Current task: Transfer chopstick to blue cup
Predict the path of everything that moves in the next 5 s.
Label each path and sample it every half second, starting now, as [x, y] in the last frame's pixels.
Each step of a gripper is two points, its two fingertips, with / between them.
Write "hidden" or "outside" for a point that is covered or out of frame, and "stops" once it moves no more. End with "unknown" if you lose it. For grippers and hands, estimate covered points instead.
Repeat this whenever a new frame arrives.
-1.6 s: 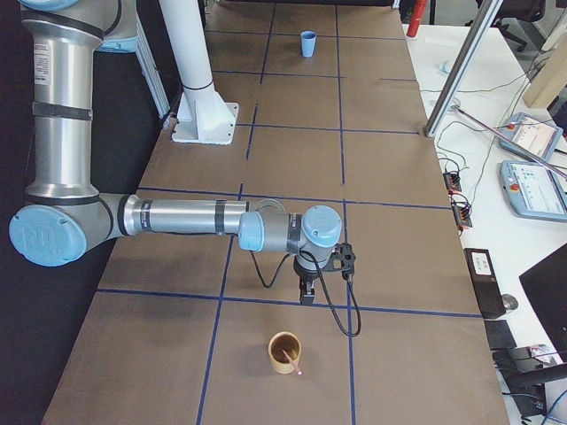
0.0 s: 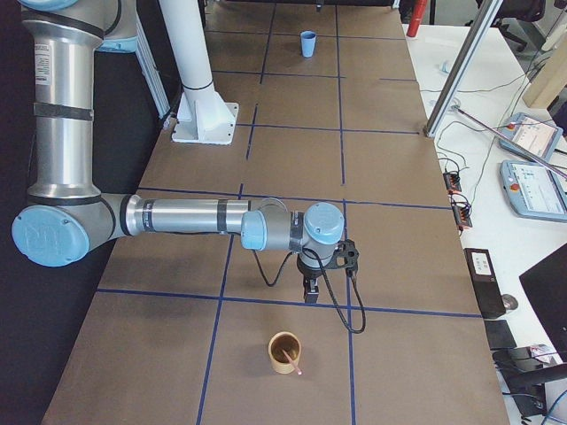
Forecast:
blue cup: [308, 44] [308, 44] [308, 44] [310, 45] [311, 54] [309, 81] [307, 107] [306, 110] [304, 113] stops
robot's left gripper: [320, 7]/[317, 14] [313, 21]/[311, 28] [309, 29]/[307, 36] [307, 35]/[306, 39] [316, 41]/[316, 41] [312, 78]/[313, 78] [304, 100]/[304, 100] [299, 106]/[299, 106] [296, 107]/[296, 108] [299, 93]/[302, 99] [306, 87]/[309, 93]
robot's right gripper: [306, 266]/[308, 296] [306, 266]/[308, 296] [306, 271]/[308, 301] [306, 273]/[308, 303] [307, 272]/[310, 302] [311, 269]/[314, 299] [313, 266]/[317, 296] [315, 265]/[320, 295] [313, 267]/[319, 296] [303, 284]/[305, 316] [293, 316]/[285, 353]

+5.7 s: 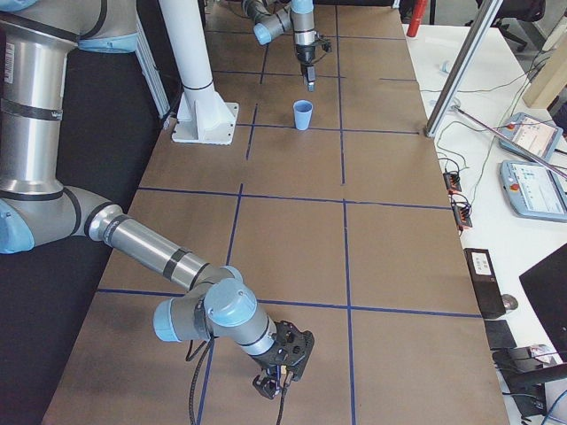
pink chopstick: hidden hidden [291, 361] [294, 355] [298, 349] hidden hidden hidden hidden hidden [308, 96]
robot's left gripper: [306, 86]/[311, 92] [306, 85]/[310, 91] [306, 85]/[310, 91] [307, 84]/[311, 90] [309, 83]/[313, 88] [310, 83]/[314, 88] [311, 82]/[316, 87] [316, 77]/[321, 83] [328, 69]/[333, 73] [331, 67]/[336, 72] [333, 70]/[338, 74]
robot's right gripper: [298, 353]/[283, 389] [309, 352]/[293, 385] [310, 350]/[296, 379] [308, 360]/[304, 367] [313, 349]/[312, 352] [320, 339]/[319, 343] [342, 285]/[341, 289] [370, 187]/[370, 190] [356, 118]/[356, 120] [336, 88]/[336, 90] [322, 89]/[323, 91]

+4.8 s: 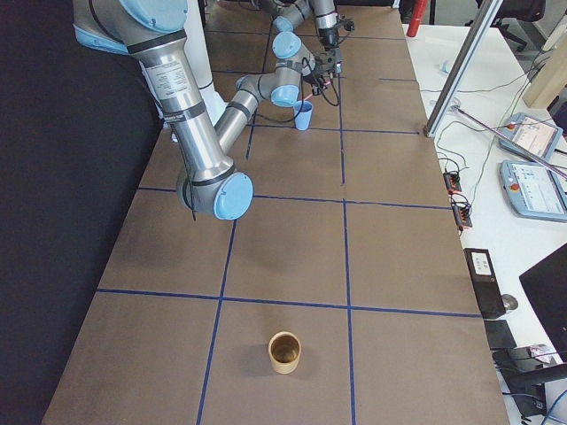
pink chopstick: [311, 95] [302, 99] hidden hidden hidden [293, 101] stops
robot's left gripper: [333, 69]/[338, 74] [333, 70]/[338, 74] [334, 69]/[339, 73] [337, 57]/[339, 63] [338, 32]/[336, 39] [339, 5]/[332, 14] outside outside/[320, 0] stops
robot's right gripper: [326, 86]/[326, 88] [314, 93]/[314, 95] [309, 85]/[310, 101] [319, 100]/[320, 121] [333, 167]/[339, 191] [320, 256]/[331, 284] [305, 289]/[316, 320] [299, 295]/[310, 326] [291, 299]/[300, 331] [286, 303]/[294, 335] [306, 293]/[315, 325]

